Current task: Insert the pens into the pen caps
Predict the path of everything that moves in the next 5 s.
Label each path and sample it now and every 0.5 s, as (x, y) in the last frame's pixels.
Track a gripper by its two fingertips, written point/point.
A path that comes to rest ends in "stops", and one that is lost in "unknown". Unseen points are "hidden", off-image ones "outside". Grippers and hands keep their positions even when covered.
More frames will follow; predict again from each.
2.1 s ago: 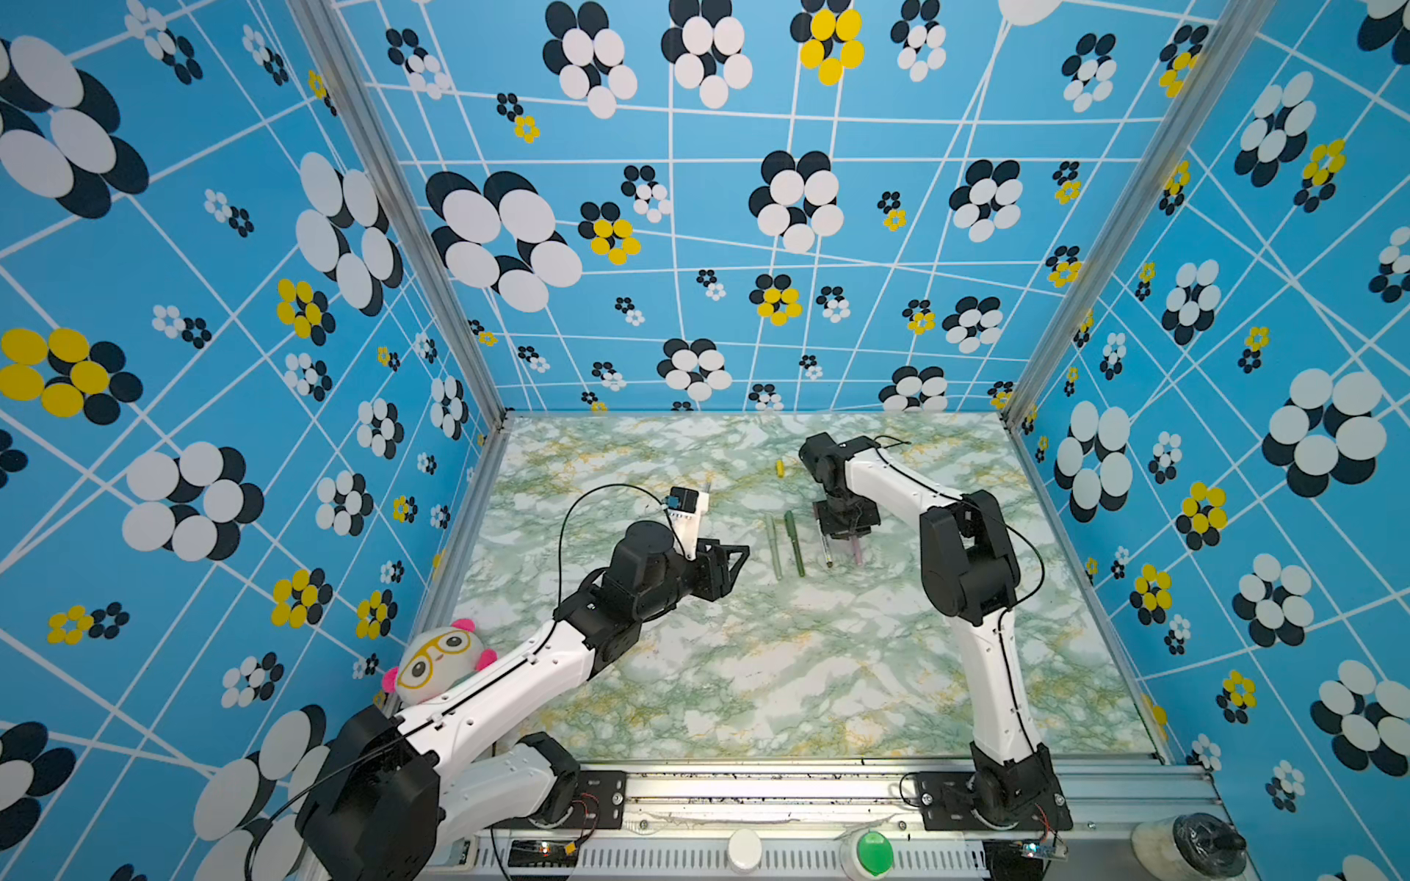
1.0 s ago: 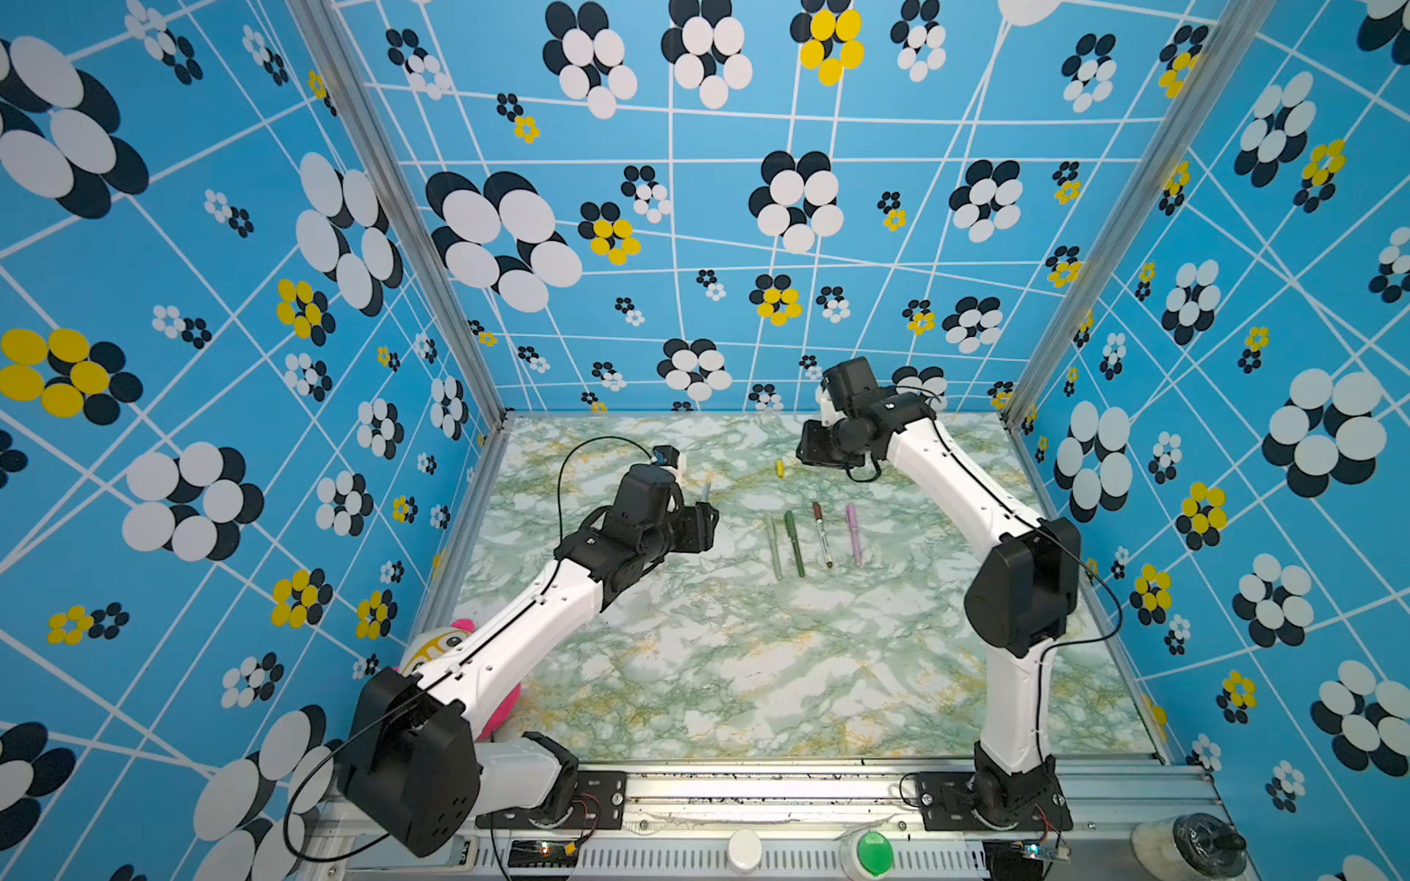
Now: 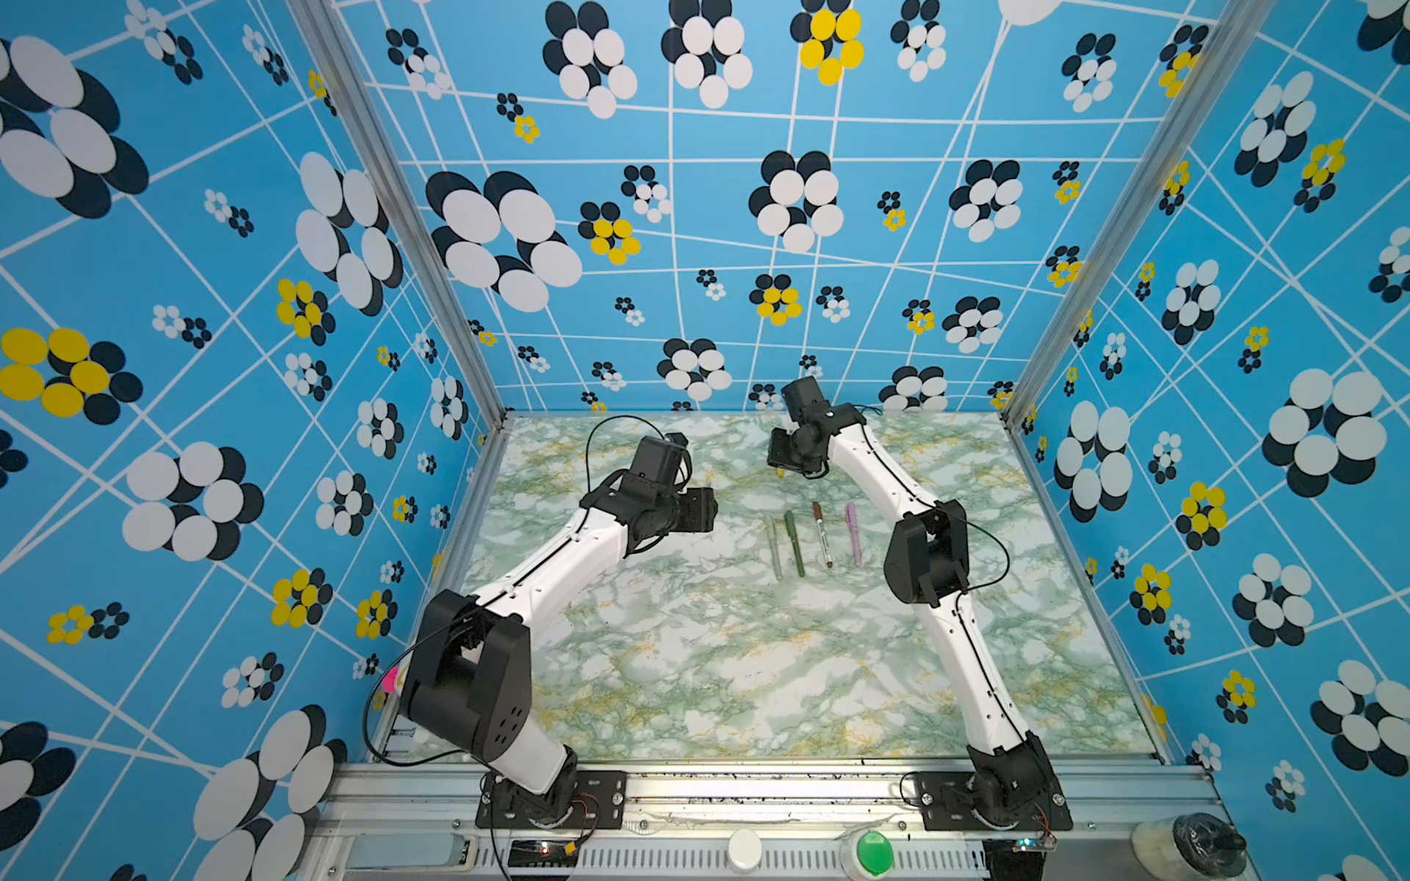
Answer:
white pen with yellow end: hidden hidden (696, 518) (696, 518) (697, 518) (704, 519) (720, 518) (736, 524) (742, 524) (746, 526) (748, 540)
robot's left gripper: (682, 509)/(716, 509) (690, 512)/(714, 512) (690, 509)/(706, 511) (694, 506)/(707, 508) (695, 508)/(700, 509) (702, 512)/(708, 512) (707, 491)/(721, 492) (669, 507)/(702, 508) (654, 509)/(691, 509) stops
robot's right gripper: (770, 459)/(788, 463) (767, 458)/(785, 463) (764, 434)/(781, 440) (763, 434)/(781, 440) (764, 433)/(782, 438) (778, 429)/(798, 435) (782, 446)/(800, 454) (737, 495)/(759, 496) (737, 516)/(756, 515) (737, 520)/(748, 519) (731, 533)/(733, 532)

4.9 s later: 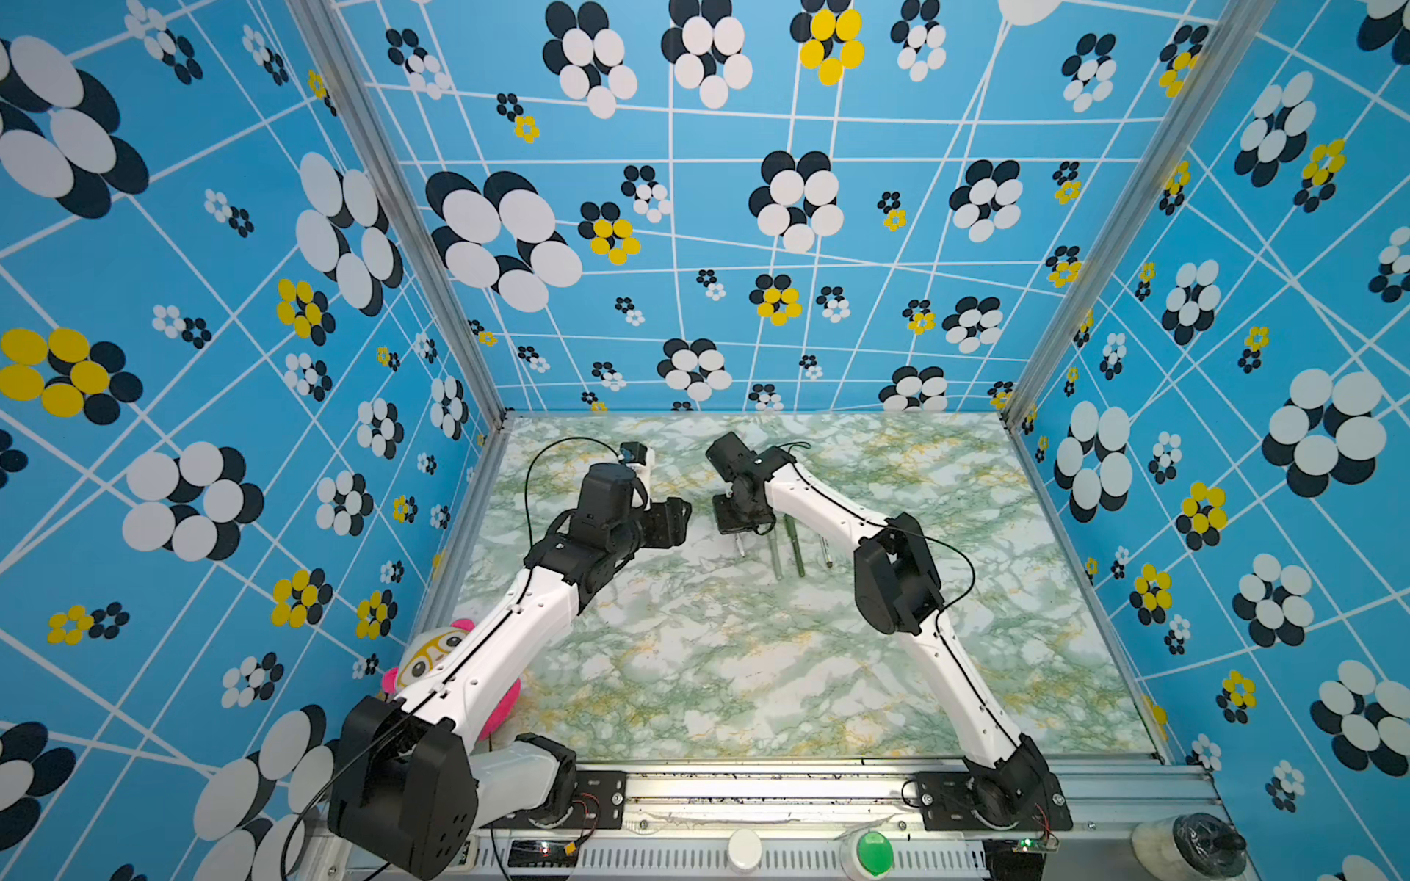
white pen with yellow end: (745, 531) (762, 577) (777, 588) (770, 578) (759, 563) (747, 548) (739, 558) (736, 562) (736, 557) (734, 546) (726, 534)
robot's left gripper: (652, 508)/(690, 508) (655, 509)/(691, 532) (667, 527)/(698, 566) (665, 520)/(704, 548) (678, 540)/(703, 525) (691, 552)/(710, 527) (696, 563)/(714, 546) (707, 574)/(719, 565) (712, 572)/(717, 567) (717, 566)/(719, 563) (715, 552)/(718, 550)
robot's right gripper: (732, 527)/(735, 526) (756, 576)/(758, 574) (759, 594)/(760, 592) (755, 558)/(758, 556) (772, 549)/(773, 546) (750, 551)/(750, 548) (737, 563)/(736, 560) (733, 564)/(732, 561) (731, 557)/(731, 555) (732, 551)/(732, 548) (731, 553)/(731, 533)

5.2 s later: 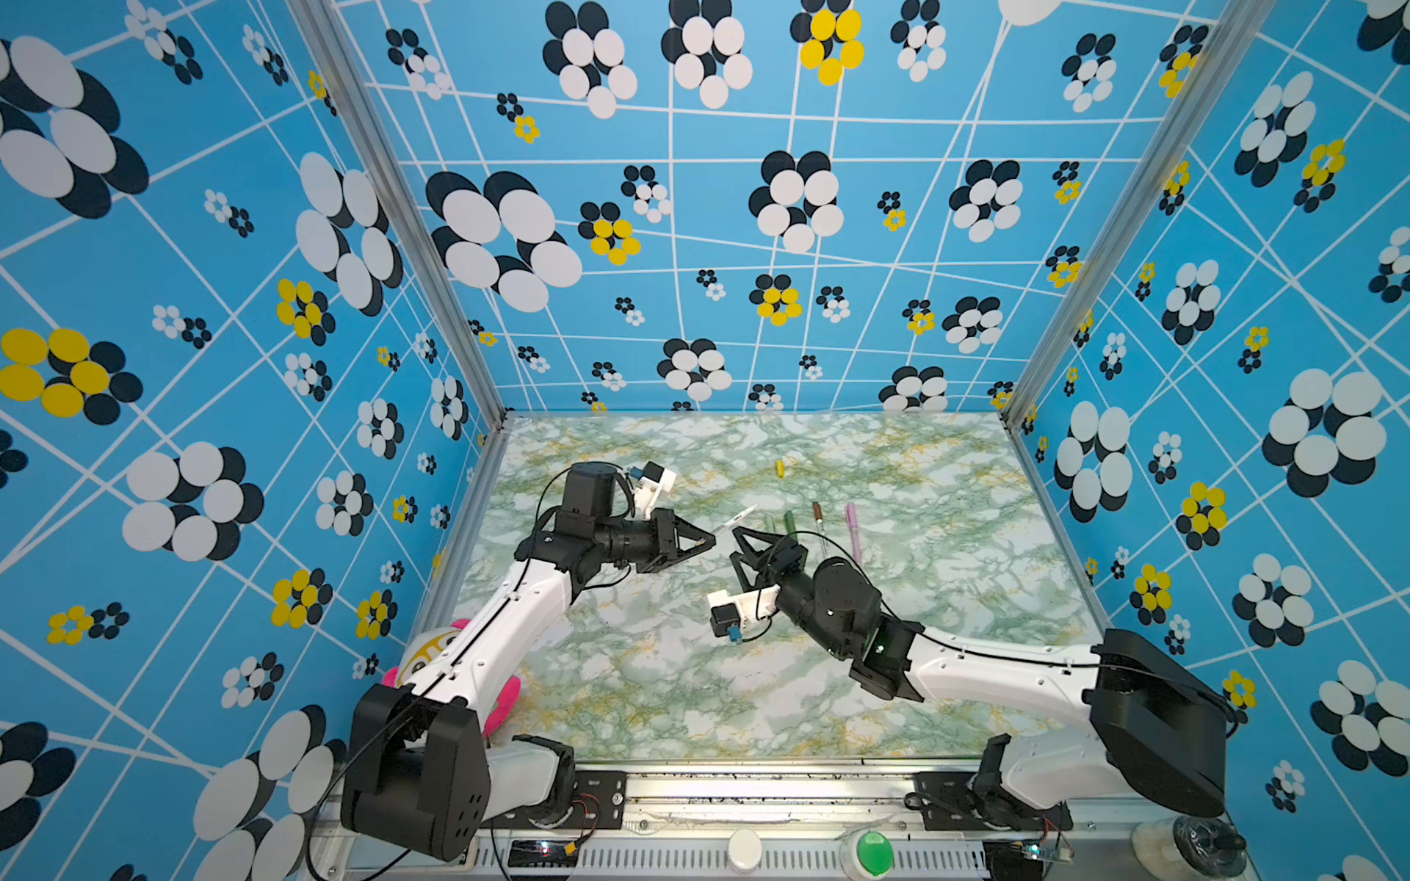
white pen with yellow end: (723, 529) (725, 492) (740, 487) (745, 487) (750, 489) (757, 489) (763, 491) (765, 500) (765, 500) (741, 512) (714, 535)
robot's left gripper: (711, 543)/(714, 540) (706, 506)/(710, 505) (730, 504)/(734, 504) (739, 505)/(742, 504) (744, 505)/(747, 505) (743, 510)/(759, 509) (742, 512)/(762, 515) (757, 514)/(768, 513) (769, 513)/(772, 513) (748, 519)/(751, 518) (716, 552)/(720, 552)
robot's right gripper: (733, 553)/(736, 529) (801, 474)/(838, 460) (783, 482)/(803, 497) (759, 460)/(770, 478) (753, 466)/(755, 469) (756, 466)/(758, 468) (755, 476)/(758, 477) (754, 486)/(756, 486) (754, 487)/(755, 487) (760, 477)/(773, 477) (767, 453)/(787, 453)

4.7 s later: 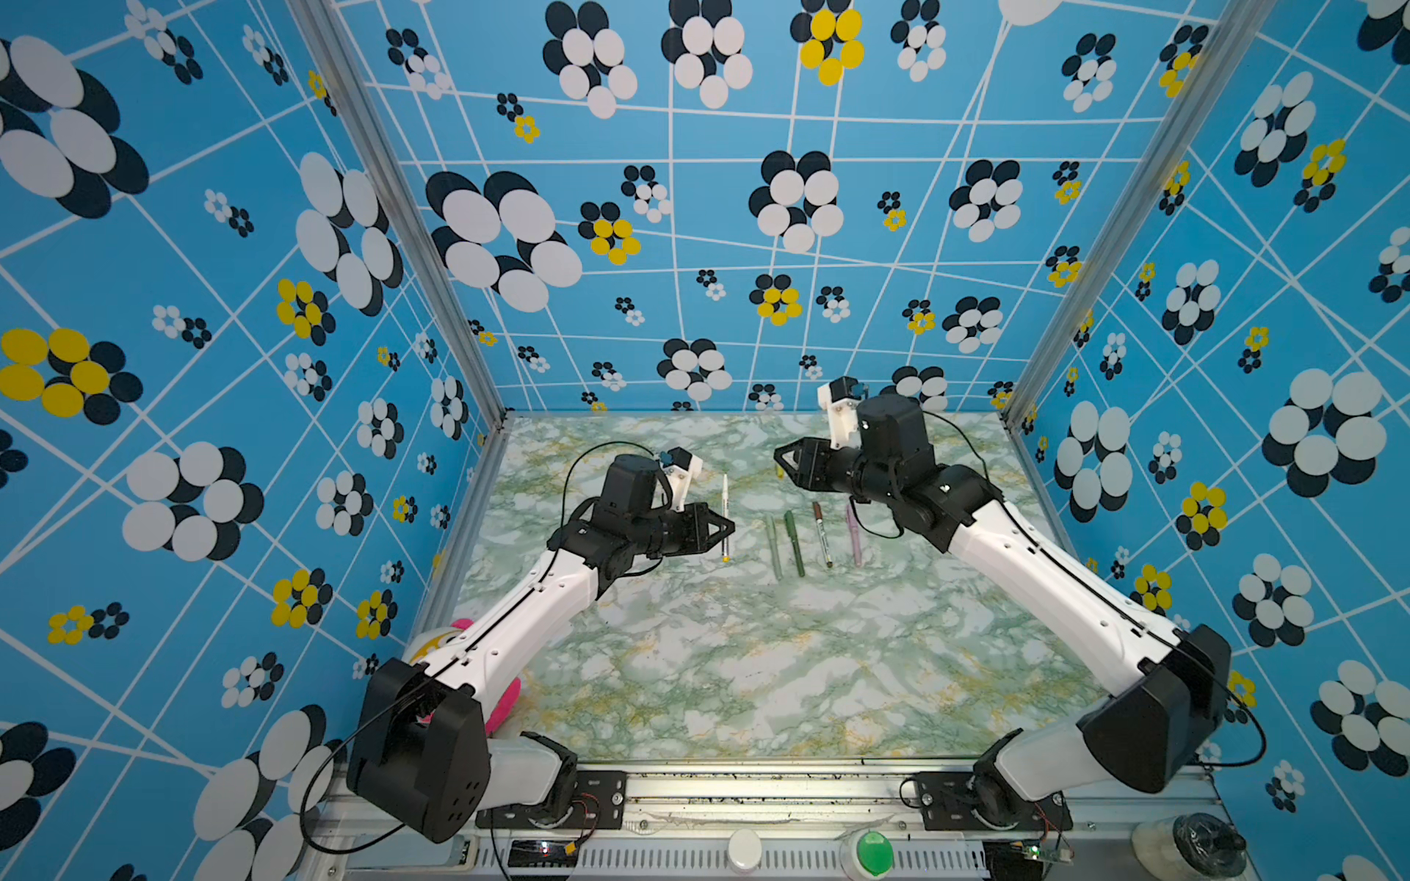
white pen with yellow end: (725, 520) (708, 545) (703, 558) (705, 559) (705, 557) (704, 552) (705, 547) (711, 544) (735, 546) (749, 543) (753, 537)
yellow pen cap: (780, 467) hidden hidden hidden hidden hidden hidden hidden (765, 447) (754, 456) (748, 467)
robot's left gripper: (729, 528)/(733, 528) (709, 559)/(713, 559) (705, 566)/(709, 566) (707, 573)/(711, 572) (709, 568)/(713, 567) (708, 563)/(712, 562) (707, 558)/(711, 557) (712, 552)/(716, 551) (740, 556)/(743, 556) (755, 553)/(759, 552) (758, 547)/(762, 546)
robot's right gripper: (776, 454)/(794, 456) (762, 465)/(781, 462) (774, 470)/(788, 468) (772, 468)/(785, 467) (773, 470)/(784, 470) (779, 466)/(785, 467) (780, 471)/(784, 471) (768, 469)/(771, 470) (764, 451)/(767, 453) (751, 463)/(754, 465) (749, 476)/(752, 478)

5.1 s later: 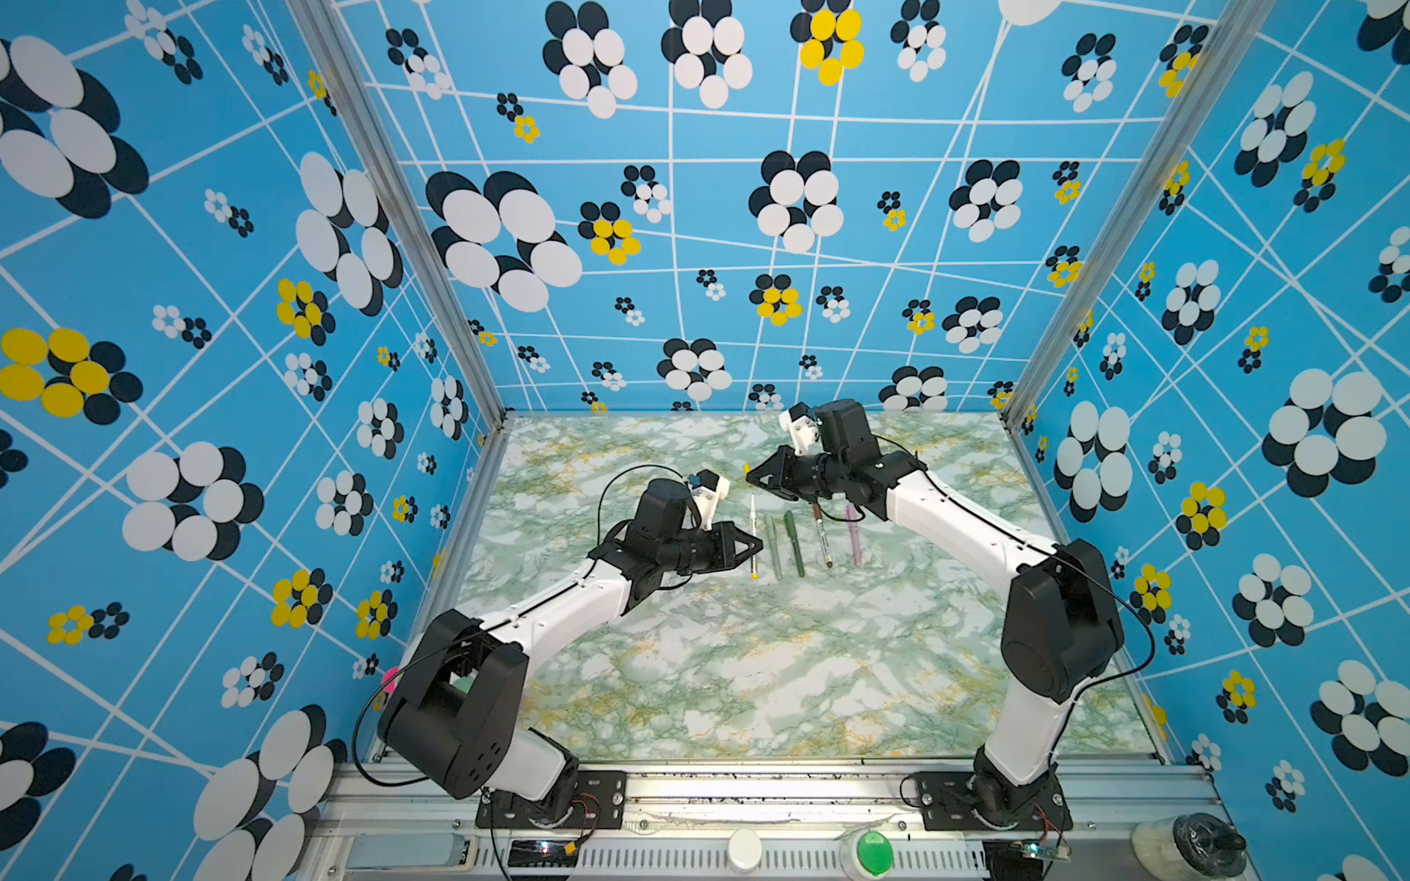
white pen with yellow end: (754, 535) (751, 533) (751, 531) (751, 531) (751, 530) (752, 527) (753, 520) (751, 516) (747, 515) (745, 502) (729, 507)
robot's left gripper: (758, 546)/(762, 546) (757, 544)/(761, 544) (757, 542)/(760, 542) (756, 541)/(760, 540) (757, 541)/(760, 540) (756, 538)/(760, 537) (758, 528)/(761, 527) (758, 522)/(761, 522) (753, 521)/(756, 521) (749, 510)/(753, 510) (734, 513)/(738, 515)

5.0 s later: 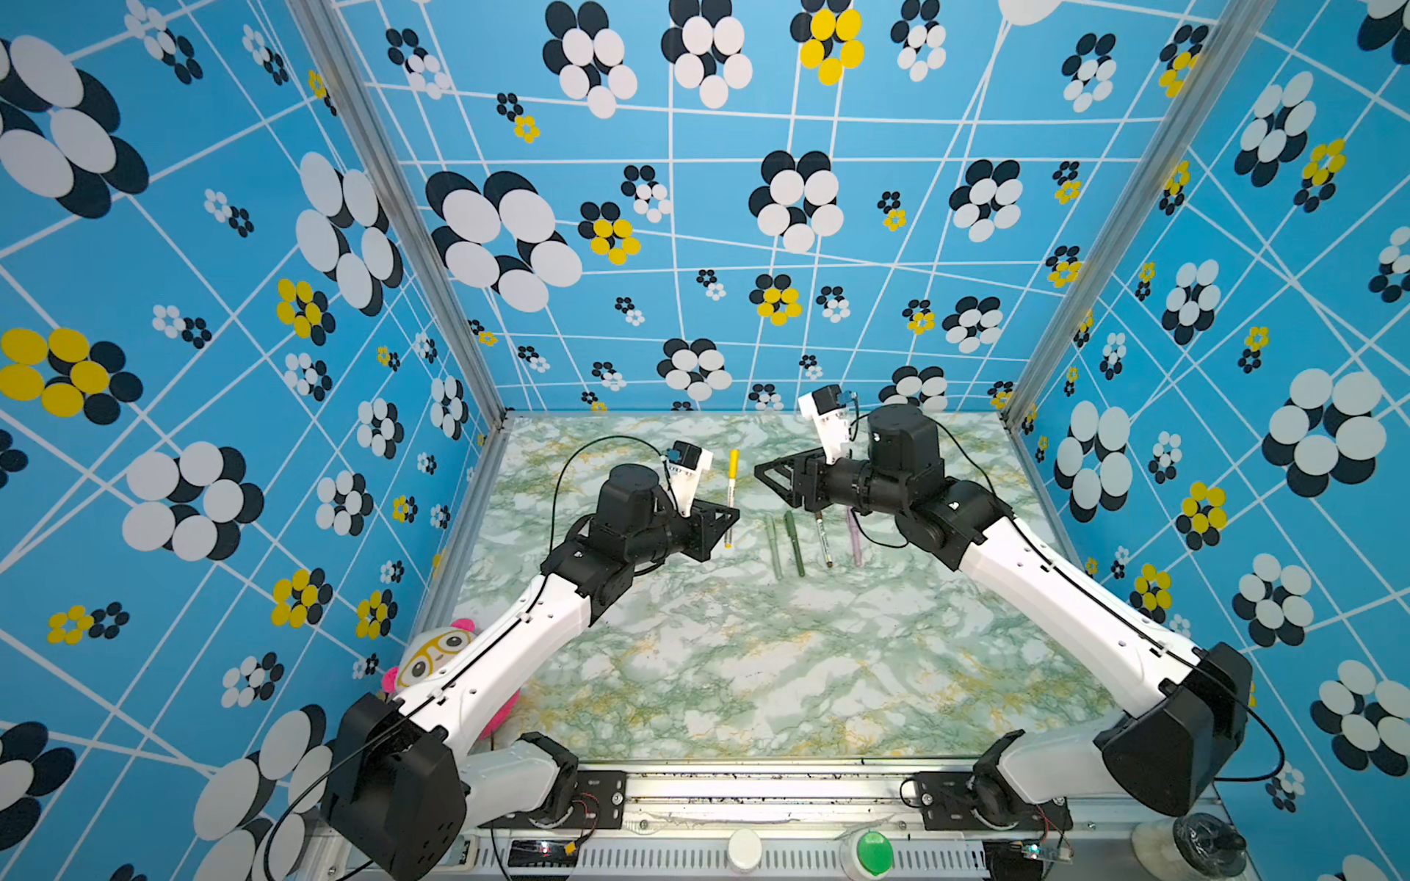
white pen with yellow end: (729, 507) (727, 520) (729, 524) (732, 524) (733, 517) (735, 512) (732, 506) (726, 534) (741, 548) (754, 546) (756, 546)
yellow pen cap: (734, 463) (738, 480) (743, 487) (745, 489) (743, 483) (743, 475) (739, 470) (728, 501) hidden hidden hidden
robot's left gripper: (734, 513)/(738, 515) (729, 527)/(734, 530) (732, 531)/(736, 534) (734, 532)/(738, 535) (735, 522)/(740, 524) (738, 518)/(743, 520) (736, 507)/(740, 509) (737, 552)/(742, 553) (739, 557)/(744, 556) (751, 557)/(756, 557) (756, 559)/(761, 559)
robot's right gripper: (756, 470)/(774, 465) (741, 459)/(760, 457) (731, 464)/(746, 462) (731, 470)/(735, 470) (730, 464)/(733, 464) (731, 467)/(734, 468) (725, 453)/(730, 454) (770, 375)/(786, 378) (838, 482)/(867, 485) (872, 503)/(902, 508) (872, 500)/(902, 506)

